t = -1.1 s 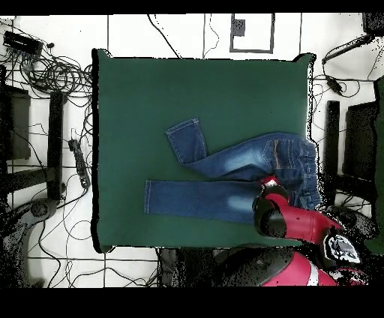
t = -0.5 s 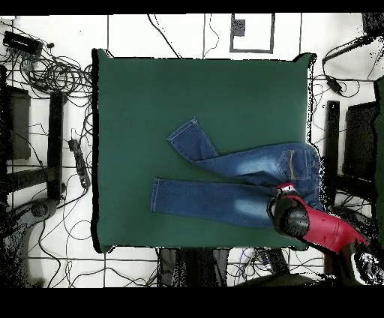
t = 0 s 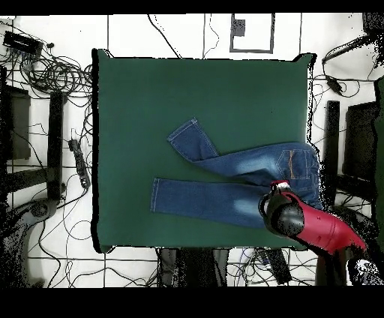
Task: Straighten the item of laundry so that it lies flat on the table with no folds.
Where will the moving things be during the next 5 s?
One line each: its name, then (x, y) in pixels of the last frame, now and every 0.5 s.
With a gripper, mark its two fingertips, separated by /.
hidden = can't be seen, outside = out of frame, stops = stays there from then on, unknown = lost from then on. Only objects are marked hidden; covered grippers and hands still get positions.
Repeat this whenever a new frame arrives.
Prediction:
gripper: (282, 185)/(285, 196) (277, 186)/(280, 197) (258, 177)/(260, 188) (233, 168)/(235, 179) (230, 160)/(231, 172) (219, 155)/(221, 166) (189, 157)/(192, 169) (190, 151)/(193, 163) (240, 149)/(240, 161) (260, 157)/(257, 168) (254, 165)/(252, 176)

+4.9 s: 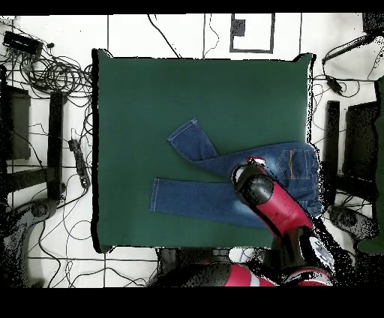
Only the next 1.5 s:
gripper: (256, 163)/(254, 174) (240, 168)/(240, 180) (224, 167)/(225, 179) (225, 168)/(226, 179)

